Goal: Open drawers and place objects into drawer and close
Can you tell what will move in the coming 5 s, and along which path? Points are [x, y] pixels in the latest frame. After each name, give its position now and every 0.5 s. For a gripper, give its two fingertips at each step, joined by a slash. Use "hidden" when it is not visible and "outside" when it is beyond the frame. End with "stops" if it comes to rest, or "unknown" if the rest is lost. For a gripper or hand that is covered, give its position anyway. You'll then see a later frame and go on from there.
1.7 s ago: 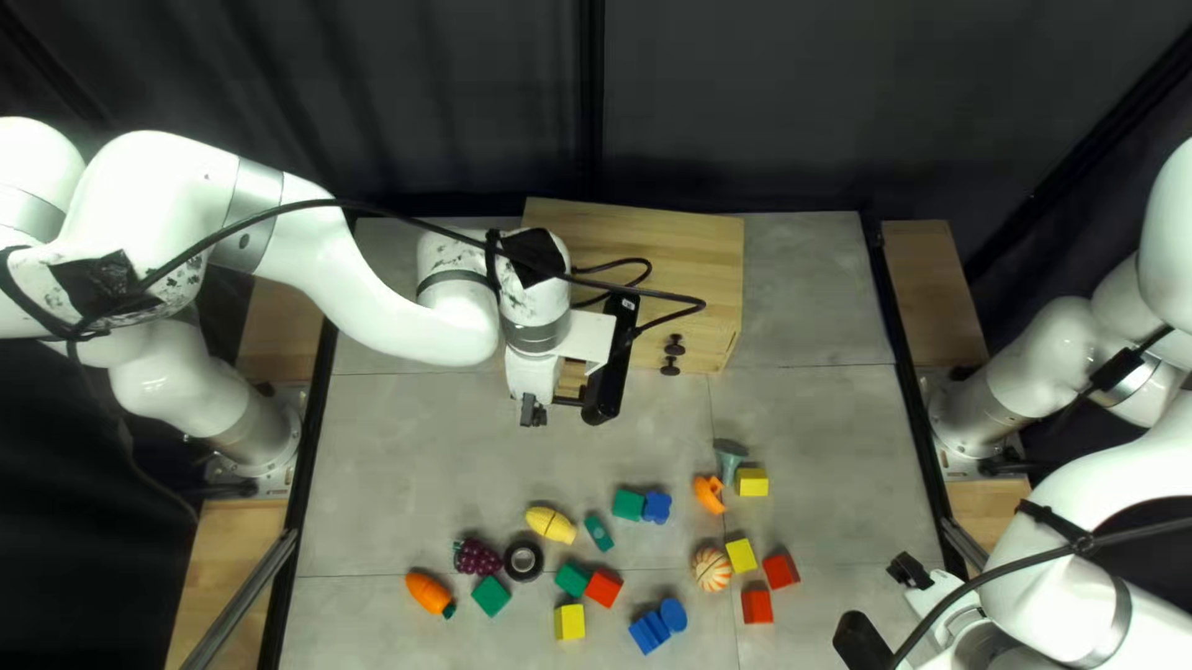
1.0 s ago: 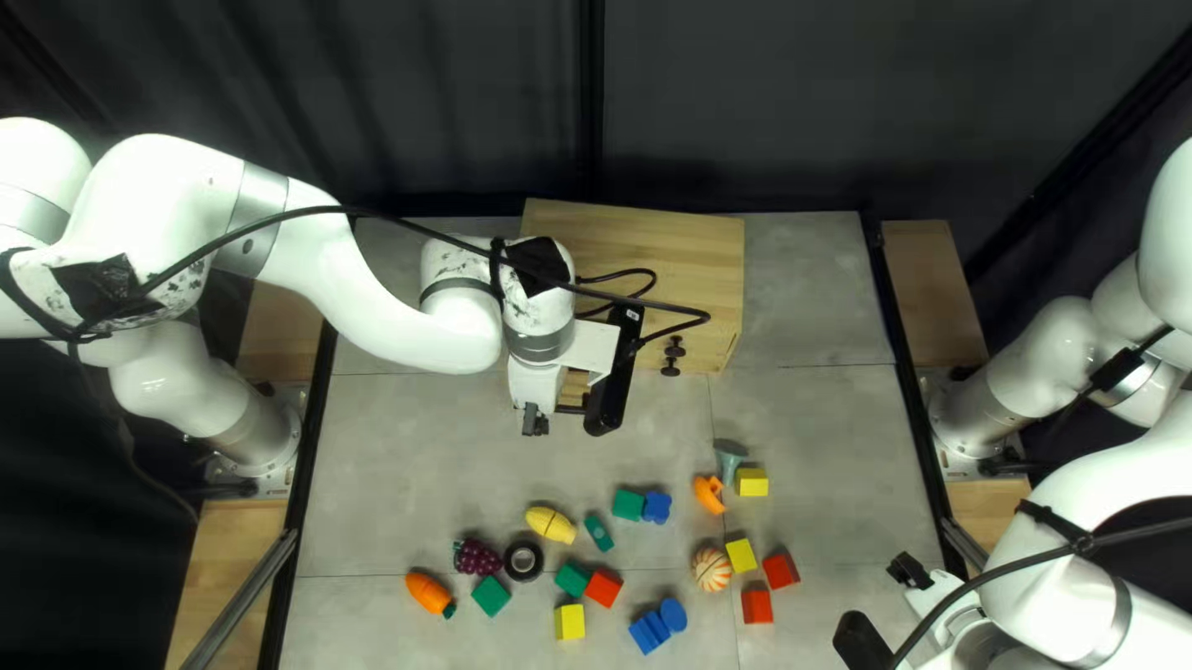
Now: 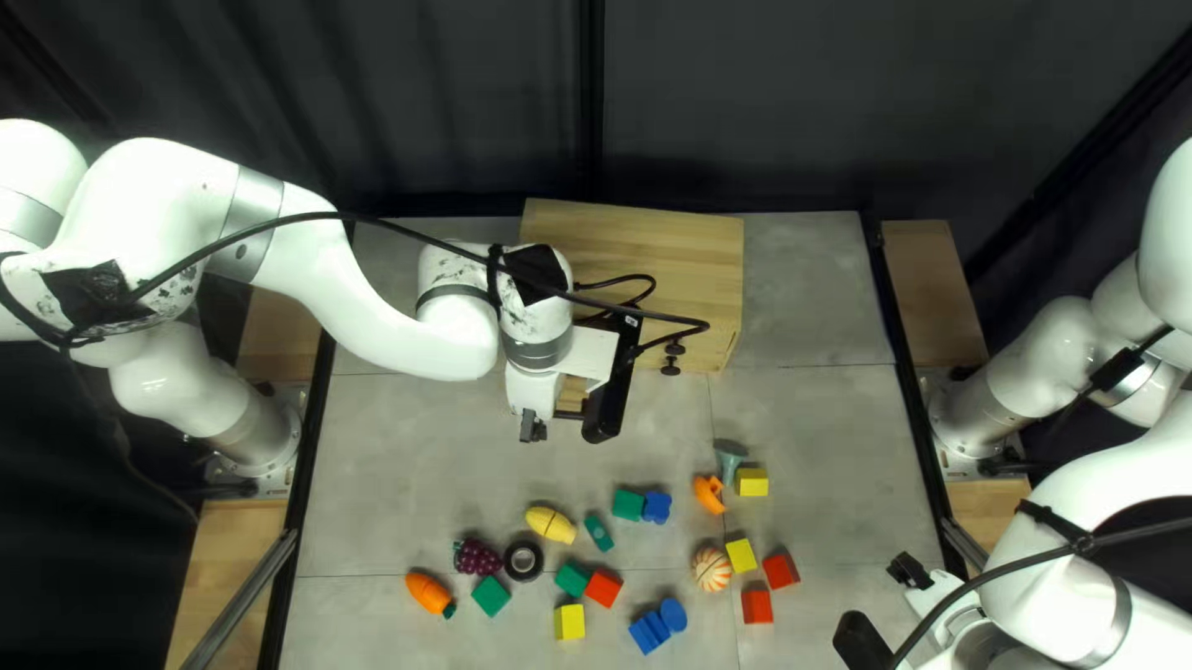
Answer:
wooden drawer with black handle: [563, 348] [563, 352] [561, 360] [559, 368] stops
left gripper: [546, 419]/[548, 406] [544, 424]/[546, 411] [544, 431]/[546, 418] [542, 439]/[544, 426] [540, 445]/[542, 432] [540, 453]/[545, 428] [547, 459]/[553, 411] [548, 475]/[554, 417] [503, 549]/[515, 487] [468, 592]/[486, 529] [464, 592]/[482, 532]

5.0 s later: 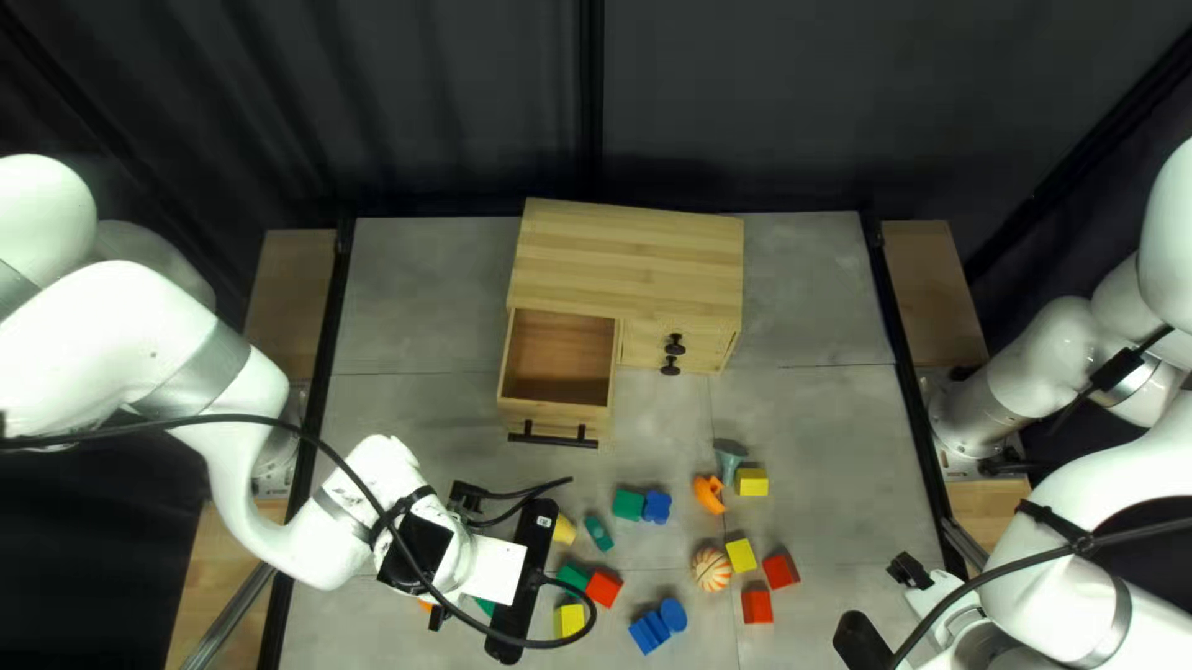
left gripper: [464, 592]/[482, 532] [464, 588]/[482, 532] [469, 575]/[482, 540] [474, 560]/[485, 526] [511, 456]/[518, 421] [542, 392]/[545, 357] [493, 483]/[504, 433] [433, 589]/[455, 525] [415, 618]/[442, 557] [414, 623]/[443, 568] [417, 613]/[439, 572]

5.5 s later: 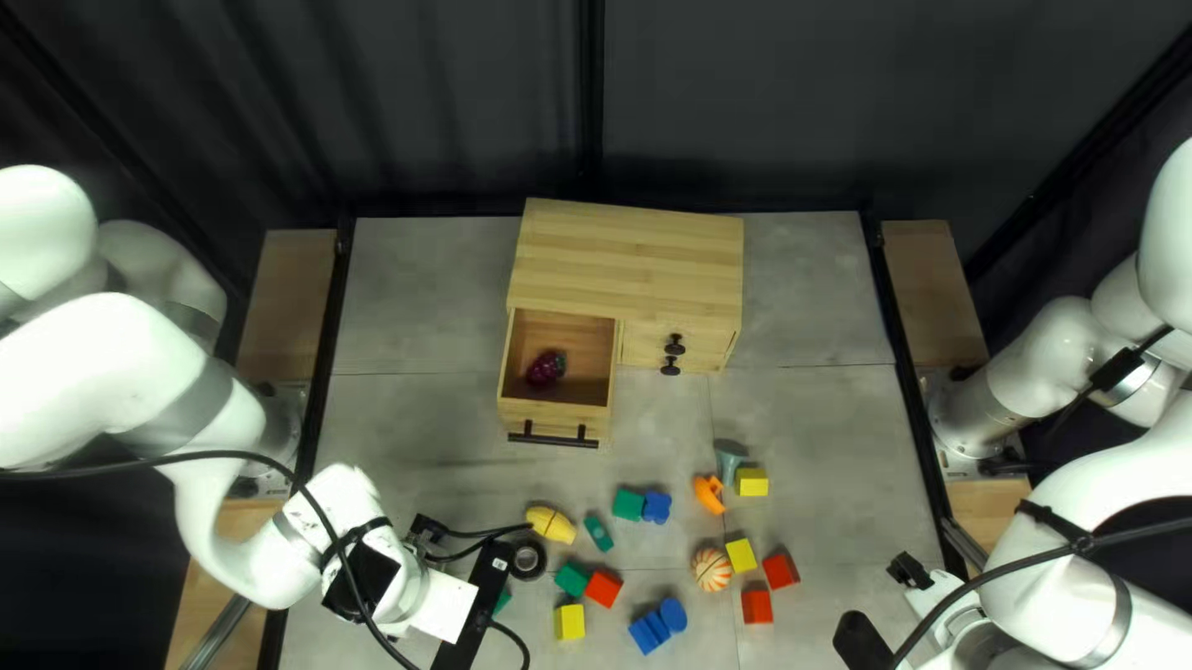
purple toy grapes: [546, 368] hidden hidden hidden [548, 342] stops
left gripper: [421, 603]/[436, 575] [472, 457]/[477, 426] [511, 412]/[509, 367] [524, 451]/[523, 390] [460, 596]/[486, 532] [426, 624]/[459, 564] [435, 622]/[472, 564] [448, 616]/[493, 564] [450, 622]/[497, 576] [453, 618]/[499, 574] [456, 612]/[504, 569]

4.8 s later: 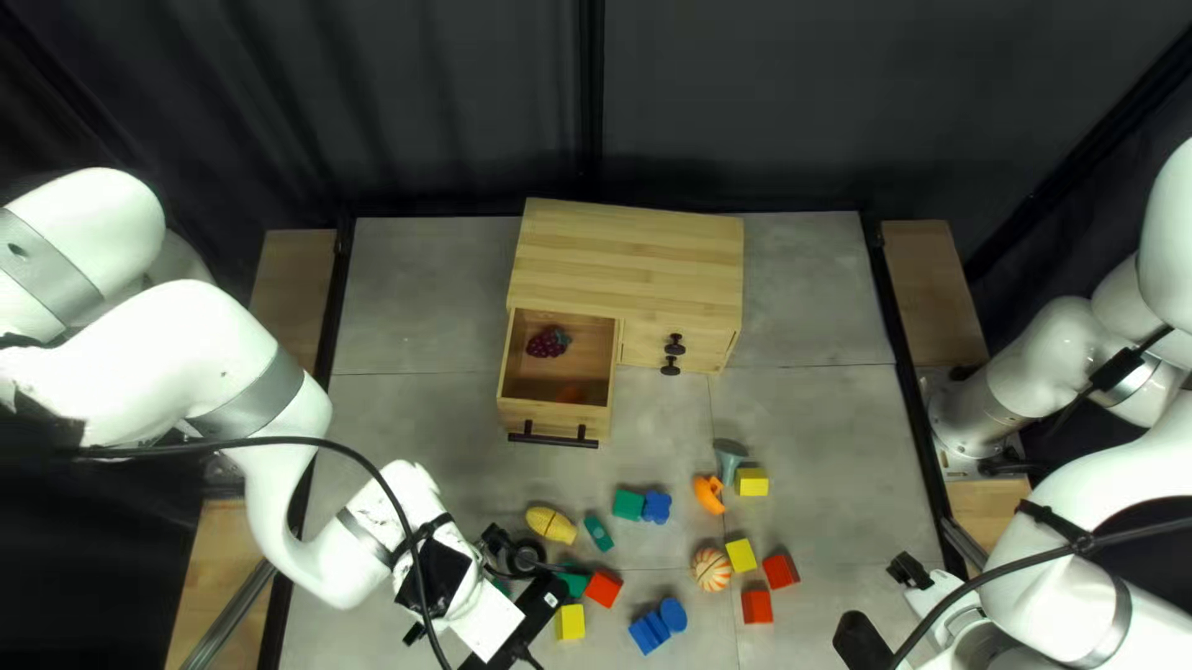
green cube: [490, 596] hidden hidden hidden hidden hidden hidden hidden hidden hidden [585, 341]
left gripper: [454, 614]/[501, 571] [459, 611]/[507, 568] [468, 624]/[518, 581] [468, 624]/[518, 581] [464, 625]/[512, 581] [466, 620]/[512, 579] [476, 609]/[504, 582] [471, 607]/[499, 581] [484, 564]/[510, 527] [496, 519]/[521, 470] [509, 474]/[532, 414]

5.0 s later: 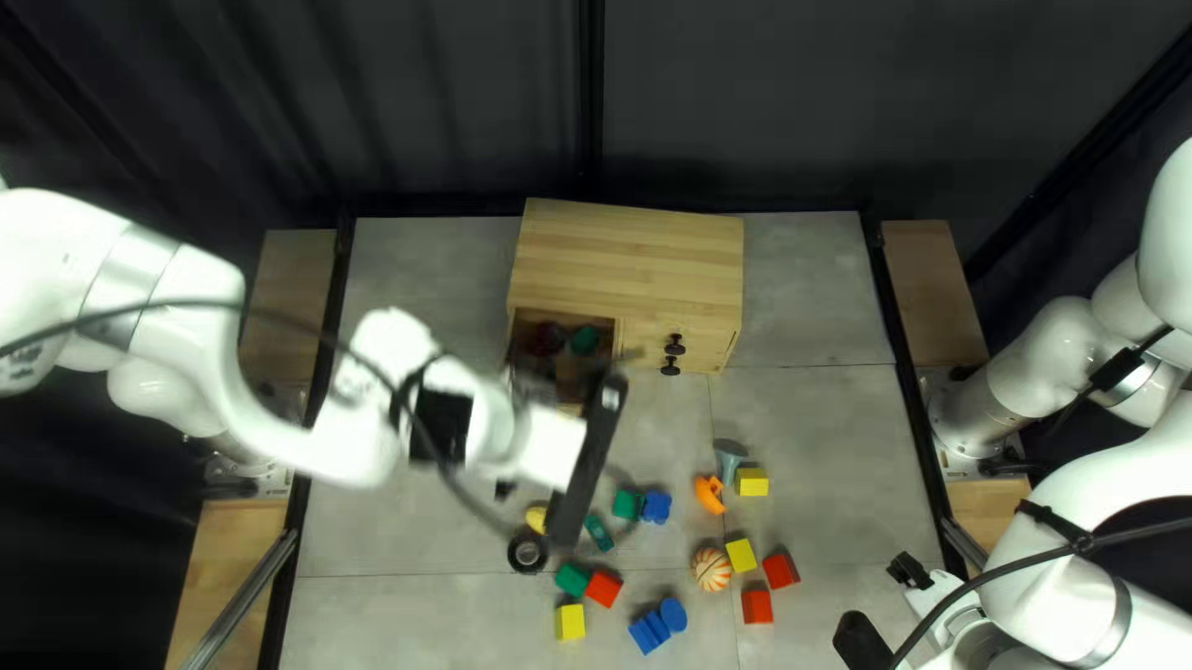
left gripper: [510, 471]/[533, 409] [513, 603]/[551, 550] [507, 608]/[544, 556] [508, 603]/[515, 543] [516, 592]/[504, 534] [524, 581]/[499, 526] [529, 576]/[503, 526] [530, 570]/[516, 534] [521, 567]/[514, 527] [546, 468]/[550, 427] [568, 393]/[577, 352]

